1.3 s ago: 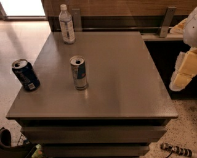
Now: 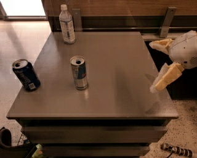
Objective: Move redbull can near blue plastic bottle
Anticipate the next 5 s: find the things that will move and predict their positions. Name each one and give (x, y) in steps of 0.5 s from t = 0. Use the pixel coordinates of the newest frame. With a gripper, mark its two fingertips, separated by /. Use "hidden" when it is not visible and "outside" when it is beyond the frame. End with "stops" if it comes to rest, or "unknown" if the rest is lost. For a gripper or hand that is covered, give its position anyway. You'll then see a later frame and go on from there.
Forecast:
blue and silver Red Bull can: (79, 73) (79, 73) (79, 73) (79, 73) (79, 73) (79, 73) (79, 73) (78, 73) (78, 74) (87, 58) (97, 42)
robot gripper with yellow fingers: (152, 90)/(151, 44) (130, 84)/(133, 40) (104, 81)/(114, 39) (86, 82)/(103, 44) (80, 82)/(100, 45) (74, 84)/(92, 51) (69, 82)/(84, 56) (69, 76)/(79, 60) (69, 74)/(76, 62) (79, 57)/(86, 48) (90, 40)/(95, 33)

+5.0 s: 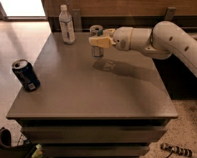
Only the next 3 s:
blue and silver Red Bull can: (97, 42) (98, 32) (95, 30) (91, 29) (88, 28) (87, 28) (85, 30)
robot gripper with yellow fingers: (90, 40)/(95, 33) (92, 29)/(97, 24) (88, 27)/(93, 23) (85, 25)/(90, 21) (82, 25)/(88, 21) (80, 25)/(86, 22) (79, 27)/(84, 23)

